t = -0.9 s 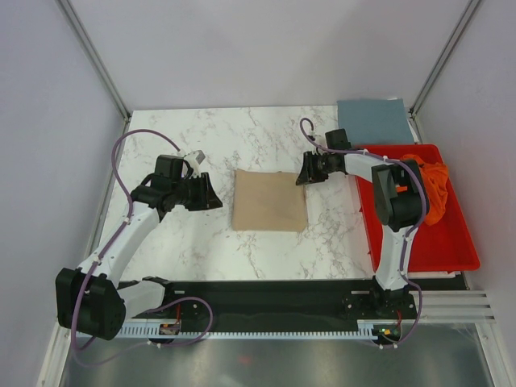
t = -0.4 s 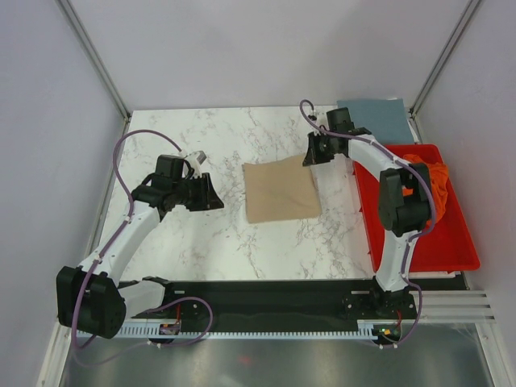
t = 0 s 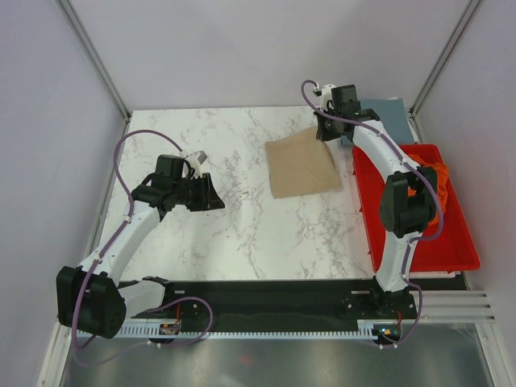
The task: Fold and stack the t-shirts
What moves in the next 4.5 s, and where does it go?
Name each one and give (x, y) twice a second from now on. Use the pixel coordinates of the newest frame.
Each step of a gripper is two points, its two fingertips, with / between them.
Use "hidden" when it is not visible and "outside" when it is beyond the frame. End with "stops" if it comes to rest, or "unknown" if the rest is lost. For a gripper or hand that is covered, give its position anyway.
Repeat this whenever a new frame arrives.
folded tan t-shirt: (302, 164) (330, 132) (345, 123) (364, 114) (366, 115) stops
robot's left gripper: (218, 206)/(224, 205) (219, 206)/(224, 205) (219, 206)/(225, 206) (219, 207)/(225, 206) (220, 209)/(225, 208) (220, 209)/(226, 209) (220, 209)/(226, 208) (218, 203)/(225, 203) (220, 198)/(226, 199) (211, 196)/(224, 204)
robot's right gripper: (319, 136)/(319, 136) (339, 103)/(339, 103) (360, 92)/(360, 92) (386, 84)/(386, 84) (394, 83)/(394, 83) (397, 85)/(397, 85) (399, 85)/(417, 82) (412, 74)/(435, 78) (378, 147)/(389, 153) (341, 184)/(364, 190)

